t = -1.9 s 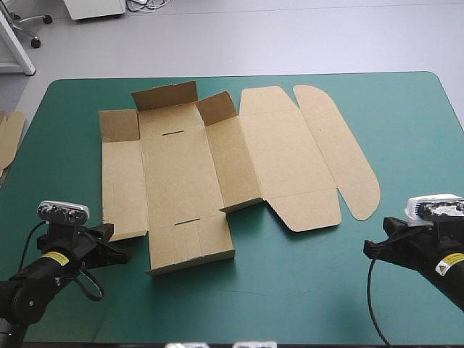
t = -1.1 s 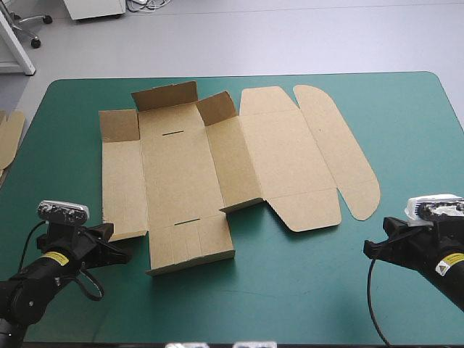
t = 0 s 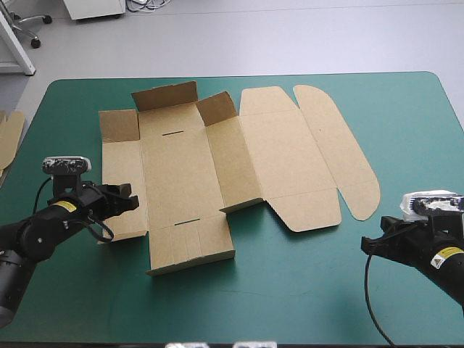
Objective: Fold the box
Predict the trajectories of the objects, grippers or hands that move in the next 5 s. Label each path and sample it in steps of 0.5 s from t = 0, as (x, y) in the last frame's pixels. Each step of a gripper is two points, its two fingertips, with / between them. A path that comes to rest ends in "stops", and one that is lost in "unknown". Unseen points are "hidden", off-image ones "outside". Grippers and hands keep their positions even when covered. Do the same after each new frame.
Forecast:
left gripper: (128, 185)/(130, 188) (110, 173)/(111, 177) (100, 177)/(101, 180) (100, 177)/(100, 186) (102, 179)/(96, 192) (108, 184)/(96, 199) (109, 187)/(99, 200) (107, 191)/(97, 205) (116, 193)/(105, 206) (128, 192)/(117, 205) (136, 191)/(126, 201)

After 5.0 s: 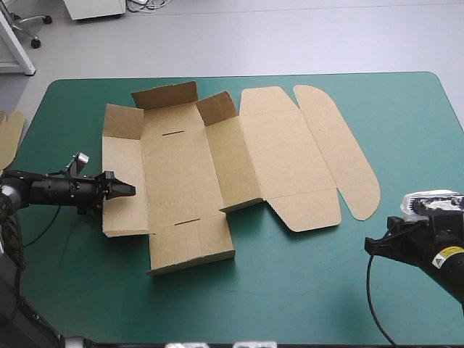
brown cardboard box: (231, 169) (232, 168) (235, 167) (245, 177) (255, 187) (248, 197) (240, 206) (232, 216) (225, 224) (219, 233) (216, 239)
left gripper: (136, 191)/(125, 202) (142, 193)/(139, 196) (140, 193)/(137, 196) (147, 182)/(144, 185) (154, 171)/(151, 174) (157, 160)/(155, 161) (160, 148)/(158, 148) (164, 137)/(161, 134) (171, 150)/(169, 146) (178, 163)/(176, 159) (182, 173)/(181, 169)
right gripper: (386, 223)/(389, 217) (386, 223)/(389, 218) (386, 223)/(389, 218) (386, 224)/(389, 219) (385, 224)/(388, 219) (384, 224)/(387, 219) (384, 224)/(386, 219) (383, 225)/(386, 220) (380, 225)/(383, 220) (377, 225)/(380, 220) (372, 220)/(375, 215)

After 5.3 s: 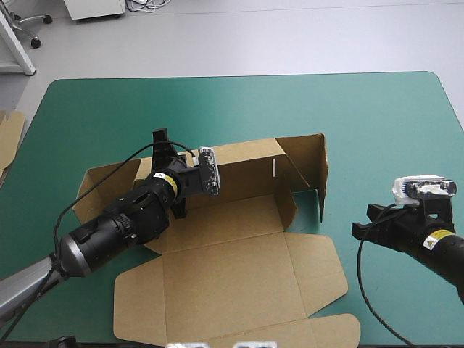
right gripper: (367, 211)/(370, 206) (353, 176)/(355, 171) (338, 155)/(340, 150) (324, 135)/(327, 130) (319, 121)/(320, 116) (313, 107)/(314, 103) (312, 116)/(312, 112) (311, 130)/(311, 126) (310, 143)/(310, 139) (308, 155)/(308, 150) (306, 166)/(306, 162)

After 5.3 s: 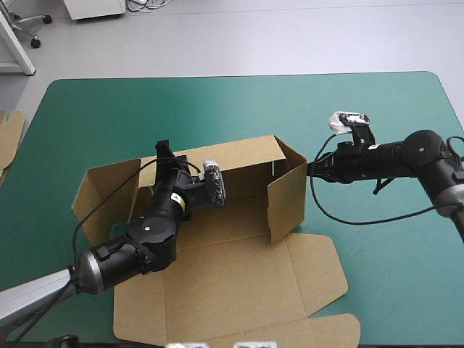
right gripper: (305, 172)/(305, 167) (301, 184)/(300, 179) (293, 194)/(293, 190) (284, 199)/(283, 194) (278, 201)/(277, 196) (274, 201)/(273, 196) (267, 197)/(266, 192) (259, 191)/(261, 187) (257, 181)/(266, 176) (260, 171)/(275, 163) (261, 167)/(273, 160)

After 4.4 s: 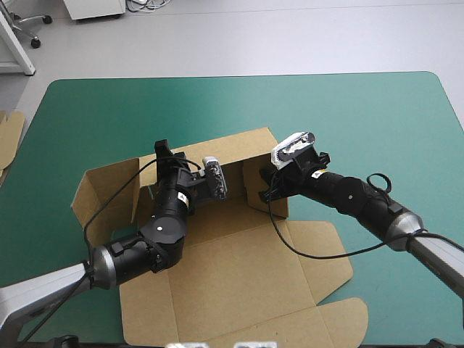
brown cardboard box: (213, 240) (213, 238) (213, 237) (213, 237) (213, 238) (214, 238) (214, 238) (214, 238) (227, 237) (242, 237) (246, 231)
left gripper: (178, 169)/(177, 165) (176, 168)/(175, 164) (174, 169)/(173, 162) (182, 174)/(180, 157) (191, 183)/(189, 155) (180, 180)/(182, 157) (131, 149)/(147, 141) (83, 118)/(111, 124) (80, 119)/(105, 125) (79, 121)/(101, 128) (77, 124)/(99, 130)
right gripper: (260, 172)/(276, 164) (261, 168)/(274, 161) (264, 166)/(272, 160) (265, 165)/(271, 161) (265, 165)/(270, 161) (265, 165)/(270, 161) (265, 164)/(270, 160) (265, 164)/(270, 160) (281, 162)/(286, 158) (299, 159)/(304, 156) (299, 146)/(304, 144)

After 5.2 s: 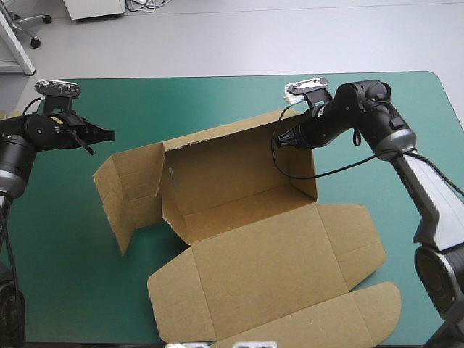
brown cardboard box: (245, 231) (256, 225) (262, 231) (269, 238) (271, 240) (272, 240) (272, 240) (272, 240) (272, 240) (271, 240) (264, 210)
left gripper: (77, 125)/(99, 131) (65, 125)/(86, 129) (65, 125)/(86, 129) (65, 125)/(86, 129) (65, 125)/(87, 129) stops
right gripper: (298, 144)/(303, 142) (299, 141)/(304, 138) (291, 142)/(296, 139) (284, 142)/(289, 140) (283, 142)/(290, 139) (286, 142)/(298, 137) (290, 155)/(306, 149) (291, 160)/(307, 153) (293, 165)/(308, 157) (298, 169)/(305, 164) (319, 148)/(325, 145)

